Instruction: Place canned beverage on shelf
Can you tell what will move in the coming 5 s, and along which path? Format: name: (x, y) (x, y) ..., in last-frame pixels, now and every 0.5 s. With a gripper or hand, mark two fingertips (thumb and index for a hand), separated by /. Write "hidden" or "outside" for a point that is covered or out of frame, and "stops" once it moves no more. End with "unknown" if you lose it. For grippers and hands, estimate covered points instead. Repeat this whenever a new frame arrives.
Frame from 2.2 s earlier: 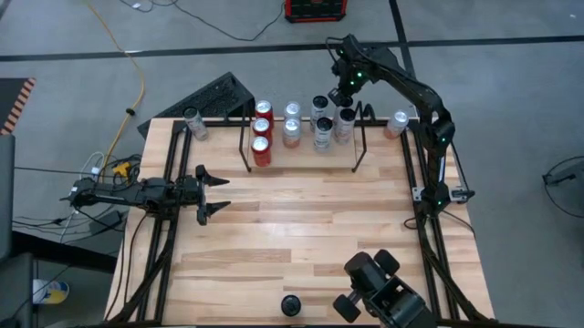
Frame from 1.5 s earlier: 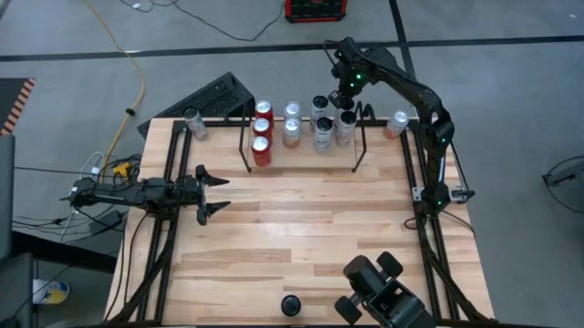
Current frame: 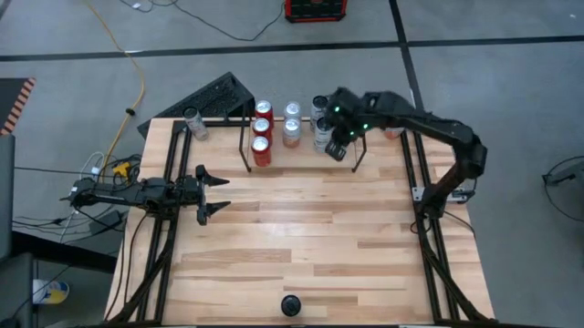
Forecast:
robot's right gripper: (332, 138)/(332, 138) (328, 138)/(328, 138) (325, 135)/(325, 135) (323, 132)/(323, 132) (329, 134)/(329, 134) (328, 128)/(328, 128) (327, 132)/(327, 132) (352, 125)/(352, 125) (378, 108)/(378, 108) (383, 115)/(383, 115) (392, 109)/(392, 109)

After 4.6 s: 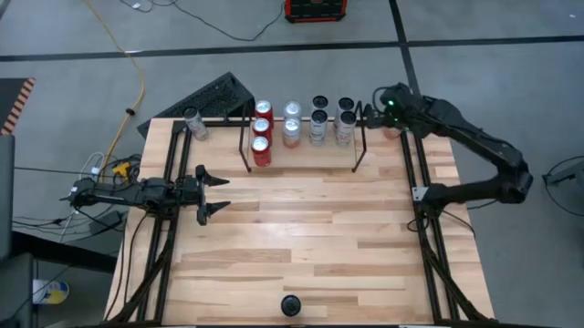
robot's right gripper: (386, 114)/(386, 114) (392, 111)/(392, 111) (387, 110)/(401, 110) (387, 115)/(406, 116) (389, 127)/(406, 132) (395, 117)/(411, 125) (394, 120)/(409, 127) (392, 122)/(407, 129) (398, 126)/(404, 128) (388, 133)/(390, 133) (402, 102)/(402, 102)

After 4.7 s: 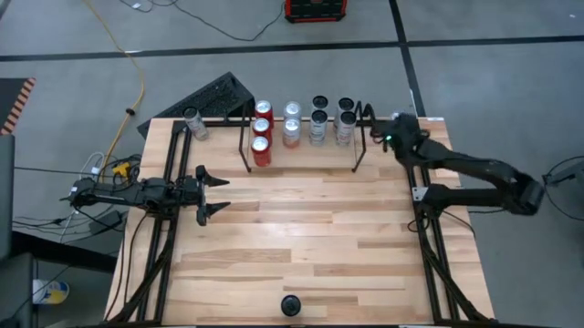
silver and orange can: (393, 127) (393, 127) (393, 127) (393, 128) (393, 129) (393, 132) (393, 132) (393, 133) (393, 137) (393, 141) (393, 144)
human hand: outside outside (421, 302)/(436, 299) (420, 304)/(437, 300) (419, 307)/(438, 303) (418, 313)/(437, 308) (409, 312)/(428, 306) (397, 308)/(416, 304) outside outside outside
robot's right gripper: (395, 121)/(395, 121) (399, 105)/(399, 105) (391, 78)/(391, 78) (396, 97)/(396, 97) (398, 115)/(398, 115) (395, 117)/(395, 117) (397, 109)/(397, 109) (390, 108)/(390, 108) (397, 114)/(397, 114) (397, 121)/(397, 121) (397, 122)/(397, 122)

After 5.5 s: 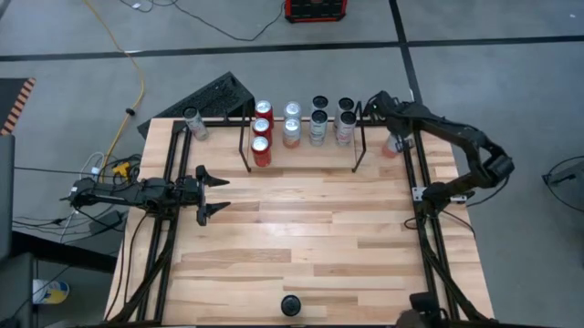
silver and orange can: (393, 144) (397, 151) (398, 153) (399, 154) (399, 156) (396, 160) (393, 165) (391, 170) (391, 170) (391, 171) (383, 178)
robot's right gripper: (399, 125)/(399, 125) (393, 136)/(393, 136) (396, 128)/(396, 128) (416, 128)/(416, 128) (411, 136)/(411, 136) (405, 140)/(405, 140) (399, 147)/(399, 147) (388, 154)/(388, 154) (405, 137)/(405, 137) (402, 152)/(402, 152) (394, 160)/(394, 160)

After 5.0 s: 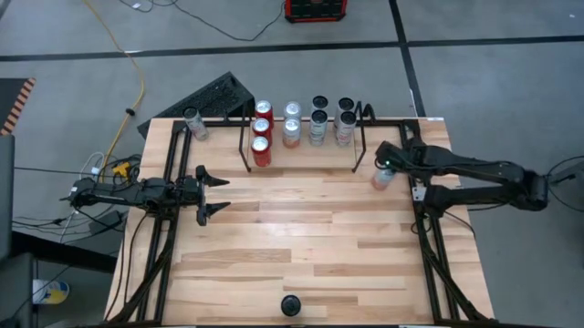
silver and orange can: (383, 178) (372, 191) (370, 194) (351, 198) (331, 208) (328, 210) stops
robot's right gripper: (394, 160)/(394, 160) (380, 175)/(380, 175) (393, 173)/(393, 173) (372, 188)/(372, 188) (338, 205)/(338, 205) (335, 211)/(335, 211) (332, 206)/(333, 204) (326, 211)/(334, 197) (325, 214)/(335, 197) stops

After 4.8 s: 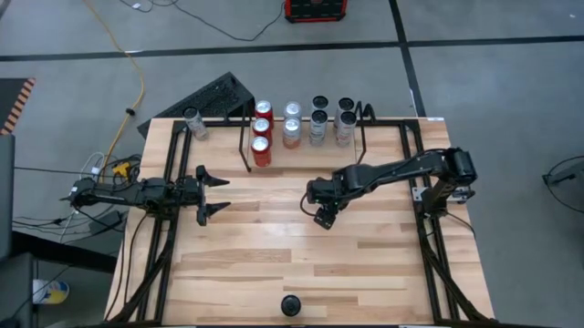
silver and orange can: (328, 210) (321, 204) (304, 175) (291, 154) stops
robot's right gripper: (324, 215)/(334, 199) (324, 213)/(332, 201) (300, 180)/(306, 168) (286, 157)/(291, 145) (287, 155)/(293, 143) (287, 156)/(295, 140) (287, 151)/(296, 131) (310, 172)/(316, 153) (340, 228)/(347, 211) (322, 286)/(322, 266) (301, 295)/(300, 273)

